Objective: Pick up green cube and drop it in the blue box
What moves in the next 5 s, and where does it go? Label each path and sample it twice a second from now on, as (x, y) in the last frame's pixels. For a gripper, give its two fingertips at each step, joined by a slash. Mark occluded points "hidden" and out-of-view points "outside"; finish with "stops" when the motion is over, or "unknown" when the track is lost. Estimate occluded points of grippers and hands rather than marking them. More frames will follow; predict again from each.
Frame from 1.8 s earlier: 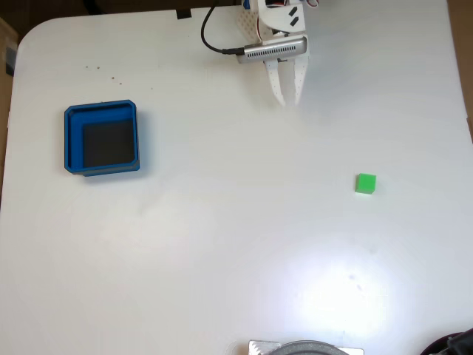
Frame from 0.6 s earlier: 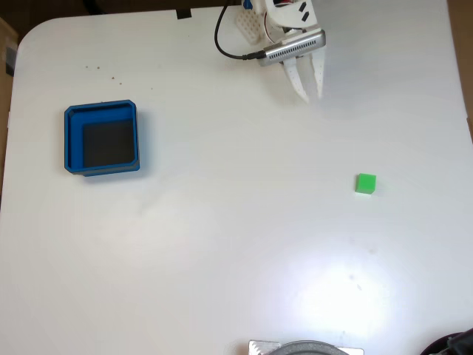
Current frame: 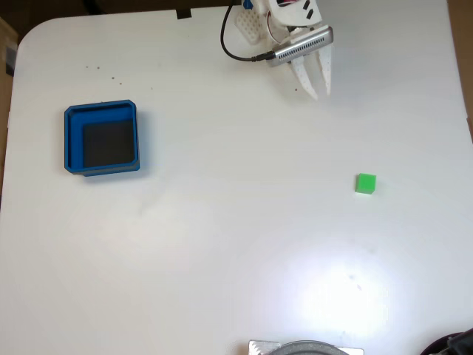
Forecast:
gripper: (325, 96)/(324, 96) (326, 96)/(325, 96) (335, 103)/(334, 103) (348, 121)/(347, 122) (374, 141)/(373, 142) (384, 165)/(383, 165) (370, 165)/(369, 165) (374, 167)/(374, 167) (375, 168)/(374, 168) (373, 166)/(358, 169) (374, 160)/(352, 165)

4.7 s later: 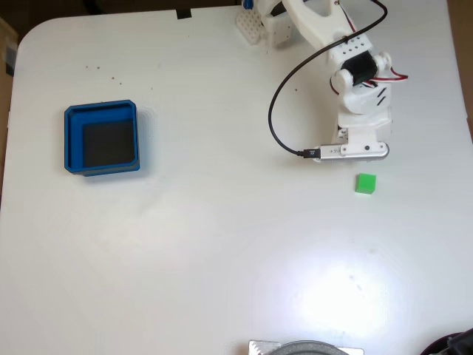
green cube: (366, 183) (366, 183) (366, 183) (366, 183) (366, 183) (366, 183) (366, 183) (366, 183) (366, 183) (366, 183) (369, 174)
gripper: (368, 162)/(347, 166) (386, 163)/(364, 169) (384, 175)/(363, 180) (381, 183)/(361, 188) (382, 184)/(362, 189) (383, 184)/(362, 189) (383, 184)/(362, 189) (382, 184)/(361, 189) (378, 184)/(358, 189) (378, 184)/(358, 189) (379, 183)/(373, 185)

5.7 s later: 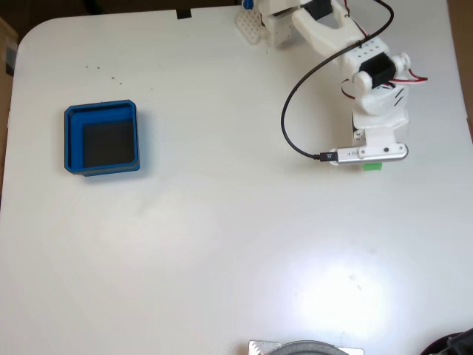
green cube: (372, 160) (313, 150) (215, 149) (169, 130) (123, 111) (97, 116) (90, 119) (85, 124) (92, 137) stops
gripper: (381, 160)/(375, 161) (347, 151)/(340, 152) (227, 155)/(220, 154) (159, 131)/(153, 128) (117, 104)/(113, 99) (99, 131)/(95, 127) (89, 133)/(85, 129) (88, 133)/(85, 129) (88, 133)/(82, 125) (79, 124)/(72, 115) (95, 101)/(87, 92)

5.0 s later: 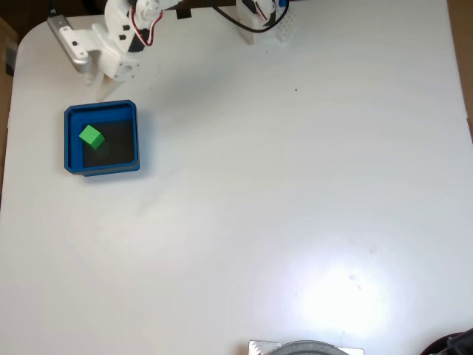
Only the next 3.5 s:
gripper: (95, 101)/(87, 92) (143, 79)/(135, 71) (174, 63)/(166, 56) (180, 78)/(173, 71) (190, 84)/(181, 78) (251, 107)/(239, 105) (288, 107)/(276, 108) (290, 105)/(289, 105)

